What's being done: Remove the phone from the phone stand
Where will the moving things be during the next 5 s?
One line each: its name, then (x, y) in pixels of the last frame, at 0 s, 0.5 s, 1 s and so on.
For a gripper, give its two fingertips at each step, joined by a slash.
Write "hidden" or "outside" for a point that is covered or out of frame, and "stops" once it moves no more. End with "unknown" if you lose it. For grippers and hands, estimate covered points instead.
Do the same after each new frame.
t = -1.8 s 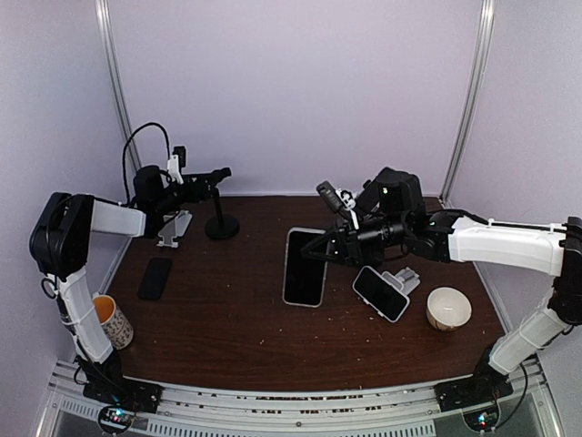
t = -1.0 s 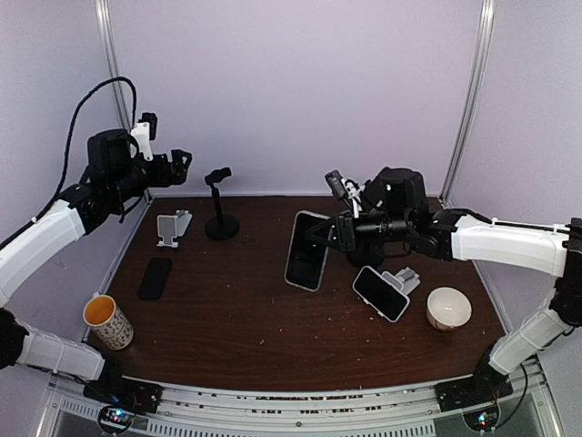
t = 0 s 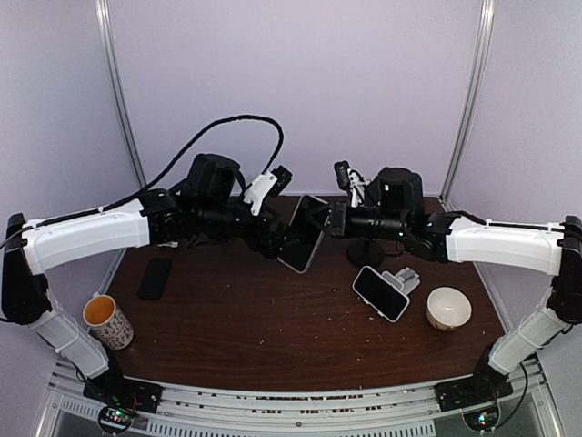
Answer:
black phone in clear case: (305, 234) (302, 237) (301, 237) (300, 236) (262, 243) (225, 260) (212, 273) (212, 277) stops
robot's left gripper: (280, 219)/(304, 240) (295, 225)/(319, 244) (297, 234)/(322, 253) (296, 234)/(317, 249) (262, 241)/(285, 253) (209, 259)/(233, 264) (203, 278)/(227, 281) (203, 280)/(227, 282) (201, 277)/(227, 279) (196, 276)/(226, 279) (188, 243)/(220, 247)
robot's right gripper: (306, 216)/(308, 217) (304, 220)/(306, 220) (303, 221)/(306, 221) (302, 220)/(305, 220) (302, 205)/(321, 208) (321, 201)/(341, 202) (324, 204)/(344, 206) (327, 203)/(346, 205) (329, 195)/(348, 197) (334, 191)/(355, 192) (380, 162)/(402, 170)

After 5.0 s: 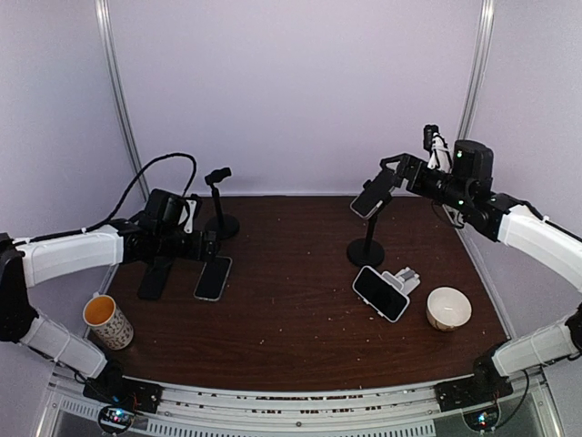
black phone in clear case: (373, 195) (373, 195) (373, 195) (365, 193) (337, 199) (316, 204) (297, 245) (298, 256) (303, 253) stops
black round-base phone stand: (367, 228) (367, 228) (367, 228) (361, 228) (336, 237) (317, 246) (304, 282) (303, 291) stops
robot's left gripper: (188, 241)/(220, 246) (181, 231)/(213, 236) (176, 229)/(208, 234) (173, 229)/(206, 233) (172, 226)/(206, 232) (179, 215)/(210, 224) (194, 223)/(219, 236) (228, 246)/(250, 267) (241, 246)/(260, 265) (244, 242)/(262, 261) (241, 241)/(260, 260)
robot's right gripper: (383, 162)/(405, 171) (385, 175)/(405, 190) (377, 178)/(389, 190) (374, 181)/(378, 186) (340, 183)/(344, 187) (316, 177)/(318, 181) (296, 213)/(296, 214) (300, 217)/(300, 218) (309, 222)/(313, 226) (297, 219)/(302, 223) (298, 235)/(302, 238)

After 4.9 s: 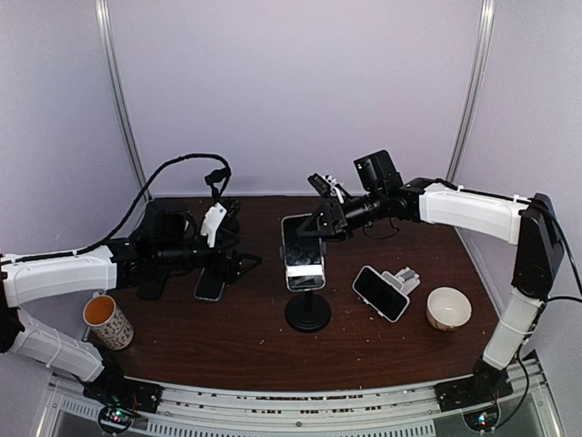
black phone in clear case: (303, 252) (300, 252) (298, 267) (296, 277) (294, 278) (294, 279) (291, 282) (289, 286) (295, 287) stops
black round-base phone stand: (306, 290) (305, 290) (301, 303) (298, 312) (298, 313) (297, 314) stops
robot's left gripper: (241, 241)/(260, 260) (238, 238)/(258, 257) (245, 254)/(258, 284) (247, 260)/(258, 292) (256, 266)/(266, 301) (273, 266)/(279, 291) (273, 276)/(275, 288) (265, 278)/(268, 290) (253, 276)/(253, 276) (231, 245)/(247, 275) (263, 279)/(270, 289)
robot's right gripper: (298, 234)/(303, 237) (297, 235)/(298, 236) (292, 242)/(293, 244) (294, 258)/(294, 258) (289, 260)/(289, 260) (288, 262)/(288, 262) (287, 264)/(288, 264) (286, 267)/(286, 267) (294, 271)/(294, 271) (293, 269)/(293, 269) (291, 261)/(291, 262)

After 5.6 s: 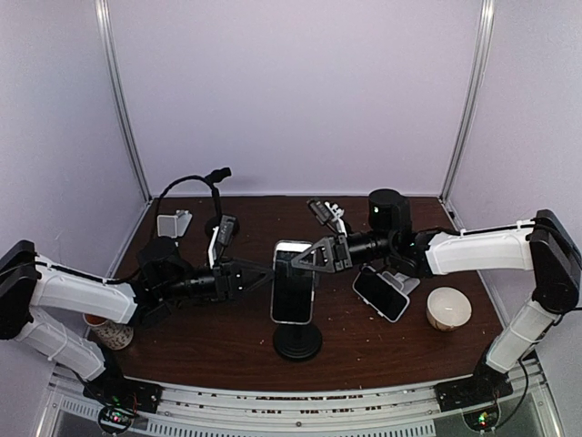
black phone in clear case: (293, 282) (293, 283) (290, 284) (287, 285) (285, 286) (284, 288) (283, 289) (281, 289) (278, 296) (271, 302) (256, 291)
black round-base phone stand: (296, 317) (296, 317) (294, 317) (292, 318) (290, 319) (289, 320) (289, 321) (288, 321) (286, 323) (284, 318) (281, 311)
robot's left gripper: (272, 270)/(273, 274) (275, 273)/(276, 275) (269, 275)/(270, 276) (263, 275)/(263, 276) (261, 276)/(261, 277) (260, 277)/(260, 278) (259, 277)/(259, 278) (258, 278)/(258, 278) (255, 278)/(255, 278) (255, 275)/(256, 276) (259, 262)/(261, 264)
robot's right gripper: (292, 262)/(293, 262) (292, 263)/(293, 263) (290, 266)/(290, 266) (288, 268)/(288, 267) (286, 271)/(286, 269) (285, 273)/(284, 271) (283, 276)/(283, 274) (282, 276)/(282, 274) (277, 285)/(276, 282) (269, 289)/(268, 286) (251, 275)/(249, 272)

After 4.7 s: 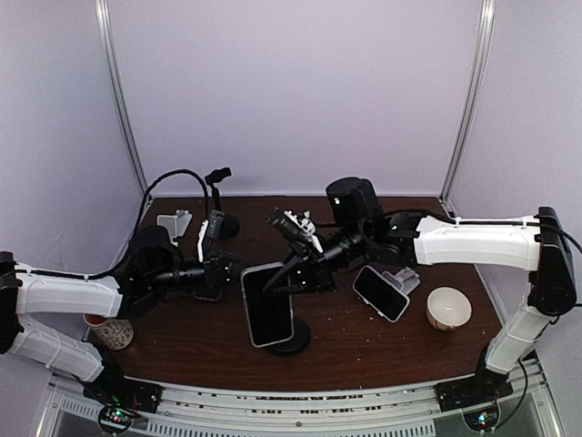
black phone in clear case: (267, 304) (259, 281) (296, 264) (324, 266) (328, 268) (330, 269) (330, 270) (328, 271) (325, 272) (315, 267) (290, 267)
black round-base phone stand: (283, 314) (282, 309) (283, 302) (278, 280) (281, 239) (284, 208) (281, 203) stops
robot's left gripper: (256, 265)/(257, 267) (258, 260)/(260, 262) (258, 254)/(261, 256) (264, 238)/(268, 240) (261, 191)/(265, 191) (273, 173)/(277, 173) (269, 168)/(273, 168) (261, 169)/(277, 169) (243, 146)/(266, 147) (213, 150)/(242, 154) (164, 173)/(196, 173)
robot's right gripper: (264, 292)/(263, 289) (252, 263)/(251, 260) (301, 249)/(299, 247) (326, 250)/(325, 248) (331, 252)/(330, 250) (333, 254)/(333, 252) (332, 253)/(332, 252) (330, 254)/(330, 253) (327, 255)/(327, 254) (314, 251)/(315, 251) (288, 252)/(290, 252)

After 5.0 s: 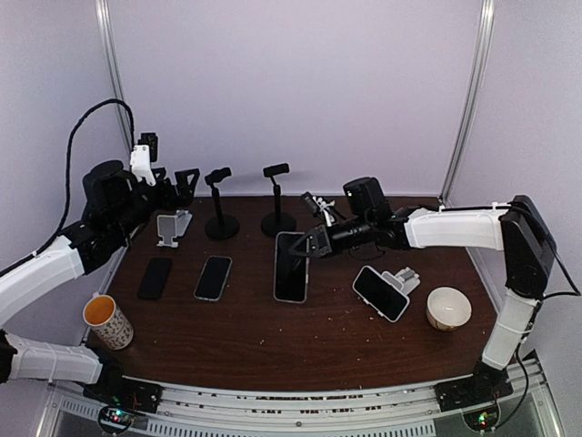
black phone in clear case: (291, 267) (274, 272) (274, 273) (278, 274) (279, 277) stops
robot's left gripper: (165, 171)/(198, 172) (161, 188)/(192, 187) (163, 190)/(194, 189) (164, 191)/(195, 190) (163, 193)/(194, 193) (165, 209)/(197, 211) (149, 215)/(181, 217) (156, 225)/(187, 229) (163, 228)/(192, 235) (186, 225)/(213, 236) (208, 227)/(233, 239)
robot's right gripper: (290, 252)/(291, 252) (272, 257)/(274, 258) (275, 261)/(277, 262) (279, 258)/(285, 261) (282, 261)/(292, 263) (280, 258)/(299, 261) (281, 254)/(305, 255) (285, 224)/(310, 225) (310, 212)/(334, 207) (360, 261)/(388, 252) (392, 285)/(420, 279)

